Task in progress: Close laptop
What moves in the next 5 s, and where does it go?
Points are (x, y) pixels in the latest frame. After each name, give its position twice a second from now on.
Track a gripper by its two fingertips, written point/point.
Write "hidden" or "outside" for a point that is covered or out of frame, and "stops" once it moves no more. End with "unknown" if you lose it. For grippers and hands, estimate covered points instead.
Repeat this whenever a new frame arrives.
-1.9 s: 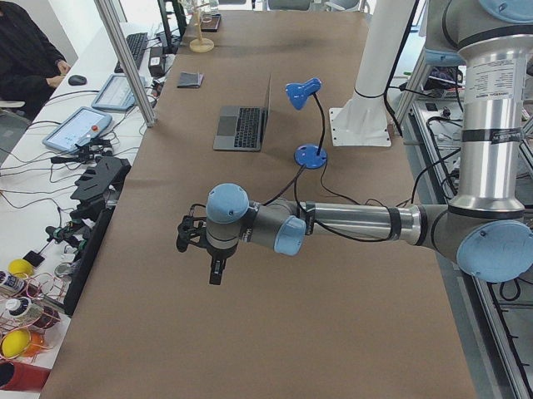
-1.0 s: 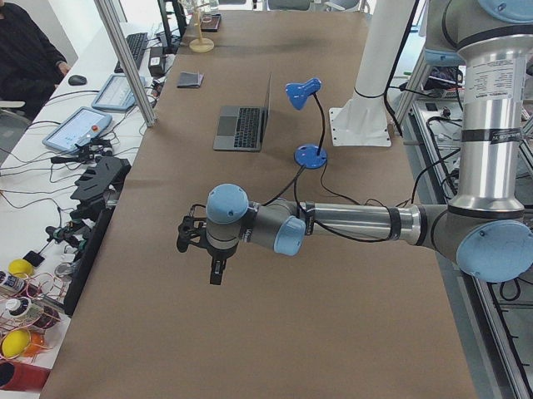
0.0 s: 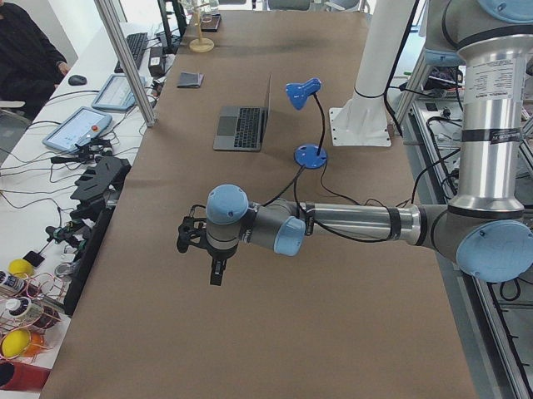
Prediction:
robot's left gripper: (217, 279)/(223, 249) (217, 279)/(223, 250) (216, 277)/(222, 248) (204, 242)/(210, 217) (216, 191)/(220, 169) (242, 170)/(244, 158) (263, 154)/(263, 154) (279, 143)/(279, 143) (285, 136)/(285, 136) (288, 129)/(288, 129) (275, 122)/(275, 122)
robot's right gripper: (255, 10)/(255, 4) (255, 10)/(254, 4) (252, 11)/(251, 4) (244, 17)/(244, 12) (245, 31)/(244, 28) (261, 46)/(260, 45) (276, 61)/(276, 61) (285, 73)/(285, 73) (289, 84)/(289, 84) (286, 88)/(286, 88) (274, 90)/(274, 90)

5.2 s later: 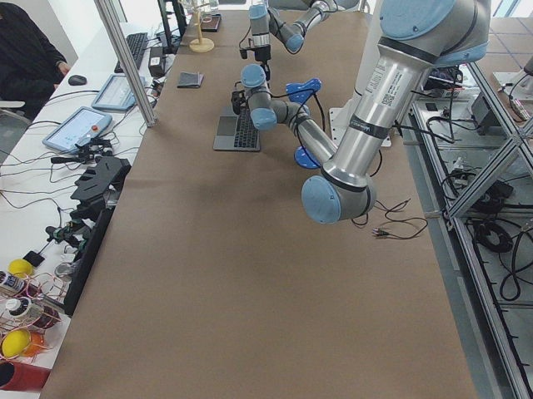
robot's left gripper: (265, 119)/(265, 119) (246, 116)/(246, 116) (234, 124)/(234, 124) (227, 132)/(227, 132) (227, 137)/(227, 137) (229, 142)/(229, 142) (226, 135)/(226, 135) (217, 121)/(217, 120) (201, 150)/(201, 133) (203, 207)/(207, 186) (224, 262)/(228, 237)
robot's right gripper: (268, 90)/(268, 90) (254, 88)/(254, 88) (239, 95)/(239, 95) (228, 105)/(228, 105) (228, 111)/(228, 111) (225, 107)/(225, 107) (219, 99)/(219, 99) (213, 75)/(214, 74) (212, 50)/(213, 46) (226, 33)/(227, 25) (247, 21)/(246, 14)

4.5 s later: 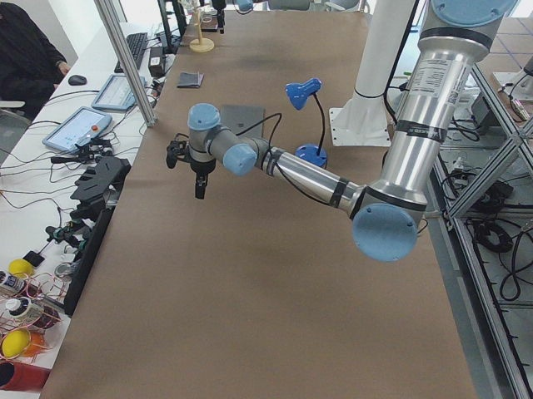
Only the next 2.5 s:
robot's left gripper: (202, 203)/(206, 182) (223, 260)/(227, 236) (234, 277)/(238, 250) (231, 281)/(235, 252) (228, 286)/(232, 257) (228, 286)/(232, 257)
robot's right gripper: (225, 34)/(226, 26) (246, 22)/(245, 14) (260, 14)/(258, 7) stops

